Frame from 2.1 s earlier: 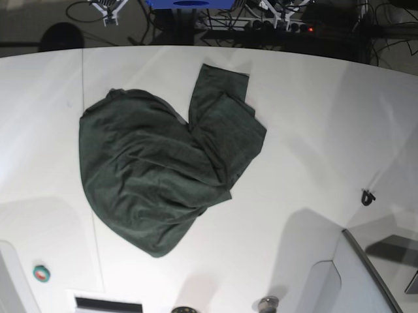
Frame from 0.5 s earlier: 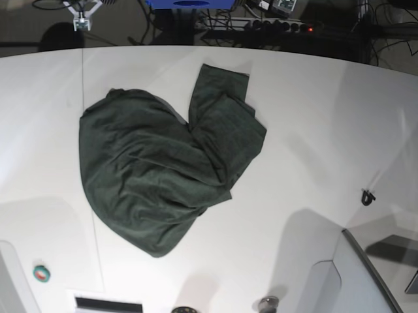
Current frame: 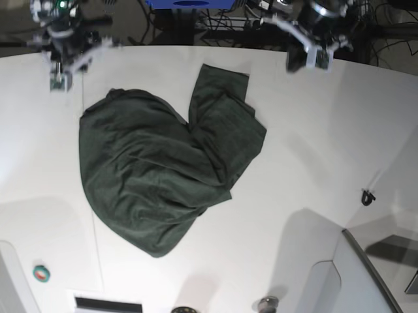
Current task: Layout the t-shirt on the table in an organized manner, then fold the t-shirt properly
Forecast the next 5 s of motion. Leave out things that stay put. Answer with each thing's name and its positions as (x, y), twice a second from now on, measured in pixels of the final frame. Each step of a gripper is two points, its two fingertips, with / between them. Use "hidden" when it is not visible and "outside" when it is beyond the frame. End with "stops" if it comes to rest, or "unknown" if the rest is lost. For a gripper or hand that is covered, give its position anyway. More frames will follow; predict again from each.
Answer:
dark green t-shirt: (167, 159) (167, 159) (167, 159) (173, 161) (179, 167) (182, 174) stops
robot's left gripper: (289, 71)/(289, 71) (283, 129)/(277, 128) (242, 116)/(236, 114) (285, 123)/(284, 122) (300, 134)/(299, 134) (301, 143)/(300, 143) (324, 147)/(317, 147) (325, 139)/(319, 139) stops
robot's right gripper: (92, 76)/(87, 75) (106, 153)/(78, 143) (94, 160)/(70, 147) (82, 150)/(81, 150) (73, 208)/(73, 208) (79, 215)/(61, 206) (91, 174)/(80, 169) (66, 180)/(57, 172) (17, 197)/(19, 187) (28, 208)/(29, 198) (31, 186)/(30, 176)

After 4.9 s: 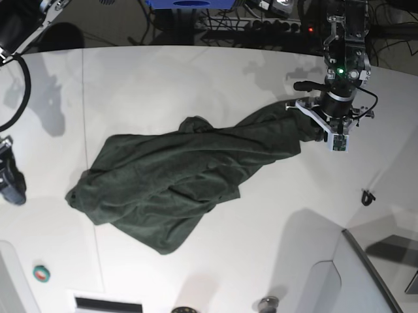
dark green t-shirt: (185, 173) (185, 173) (184, 172) (182, 171) (181, 170) (172, 164) (170, 162) (170, 162) (170, 162) (169, 162) (172, 167)
robot's left gripper: (325, 139)/(319, 139) (323, 141)/(317, 140) (323, 139)/(317, 138) (322, 132)/(316, 131) (316, 104)/(311, 103) (280, 100)/(275, 99) (275, 108)/(270, 109) (277, 109)/(271, 110) (290, 110)/(257, 111) (270, 112)/(258, 113) (276, 149)/(276, 149)
robot's right gripper: (21, 206)/(22, 196) (76, 161)/(76, 160) (112, 157)/(107, 154) (113, 149)/(112, 149) (107, 137)/(106, 137) (85, 141)/(84, 141) (86, 140)/(85, 140) (86, 140)/(85, 139) (86, 140)/(85, 139) (85, 140)/(84, 140) (91, 143)/(90, 143)

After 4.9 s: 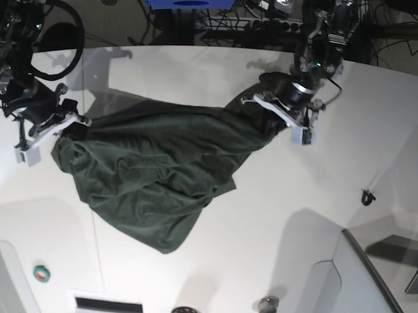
dark green t-shirt: (169, 162) (183, 186) (178, 210) (183, 195) (167, 222) (169, 221) (173, 200) (178, 180) (184, 171) (184, 168) (182, 168)
robot's left gripper: (269, 135)/(268, 135) (306, 235)/(305, 235) (332, 280)/(331, 280) (337, 221)/(337, 221) (291, 309)/(290, 309) (287, 278)/(287, 277) (311, 158)/(310, 158) (305, 146)/(305, 146) (325, 121)/(324, 121) (324, 117)/(324, 117) (324, 117)/(323, 117)
robot's right gripper: (86, 140)/(85, 140) (76, 228)/(75, 228) (61, 273)/(60, 273) (58, 195)/(57, 196) (62, 296)/(61, 296) (57, 279)/(56, 279) (103, 141)/(102, 141) (110, 130)/(109, 130) (120, 94)/(101, 101) (62, 169)/(45, 167) (71, 162)/(63, 161)

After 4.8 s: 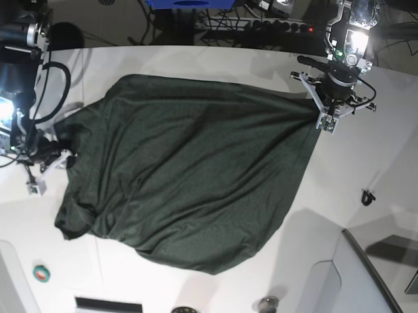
dark green t-shirt: (183, 168) (182, 168) (176, 166) (174, 166) (170, 169) (162, 175) (155, 178) (151, 181) (150, 184) (150, 187) (150, 189)
robot's left gripper: (324, 117)/(323, 117) (324, 118)/(324, 118) (324, 118)/(323, 118) (325, 119)/(325, 119) (324, 150)/(323, 150) (301, 183)/(301, 182) (288, 221)/(287, 221) (285, 254)/(284, 254) (286, 288)/(285, 288) (280, 292)/(279, 292) (278, 280)/(277, 280)
robot's right gripper: (75, 165)/(59, 163) (62, 150)/(61, 150) (59, 108)/(59, 108) (52, 114)/(52, 114) (46, 145)/(27, 141) (141, 68)/(120, 80) (211, 61)/(193, 73) (231, 86)/(210, 98) (212, 130)/(190, 137) (137, 141)/(114, 143) (137, 139)/(113, 142)

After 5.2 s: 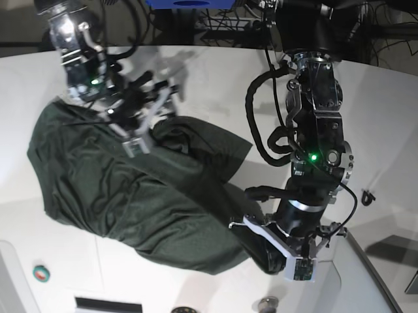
dark green t-shirt: (149, 188) (154, 190) (175, 187) (181, 177) (184, 171) (181, 170) (187, 172) (193, 172) (192, 172) (191, 172) (182, 166)
robot's left gripper: (276, 268)/(275, 268) (304, 230)/(304, 230) (341, 153)/(340, 153) (355, 123)/(355, 123) (343, 117)/(342, 117) (337, 114)/(336, 114) (334, 114)/(334, 114) (338, 111)/(338, 111) stops
robot's right gripper: (180, 119)/(156, 126) (126, 134)/(103, 133) (65, 134)/(45, 127) (61, 113)/(43, 104) (76, 112)/(60, 106) (39, 118)/(38, 118) (56, 182)/(56, 182) (93, 190)/(74, 184) (89, 148)/(75, 143) (80, 142)/(80, 142) (36, 116)/(36, 116)

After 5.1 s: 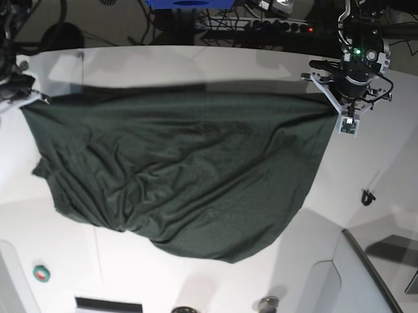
dark green t-shirt: (180, 165) (183, 163) (184, 163) (183, 163) (181, 158) (179, 159) (178, 153) (178, 153) (181, 155) (182, 157) (183, 159)
robot's left gripper: (337, 110)/(337, 110) (338, 112)/(337, 112) (338, 110)/(337, 110) (336, 112)/(336, 112) (337, 110)/(337, 110) (336, 111)/(336, 111) (337, 109)/(336, 109) (335, 110)/(334, 110) (336, 116)/(336, 116) (337, 120)/(337, 120) (337, 113)/(337, 113)
robot's right gripper: (28, 109)/(27, 108) (86, 153)/(85, 153) (85, 137)/(69, 135) (87, 110)/(73, 107) (77, 95)/(75, 95) (49, 100)/(47, 99) (68, 82)/(58, 78) (60, 166)/(60, 166) (57, 167)/(56, 167) (65, 209)/(65, 209) (27, 183)/(27, 183)

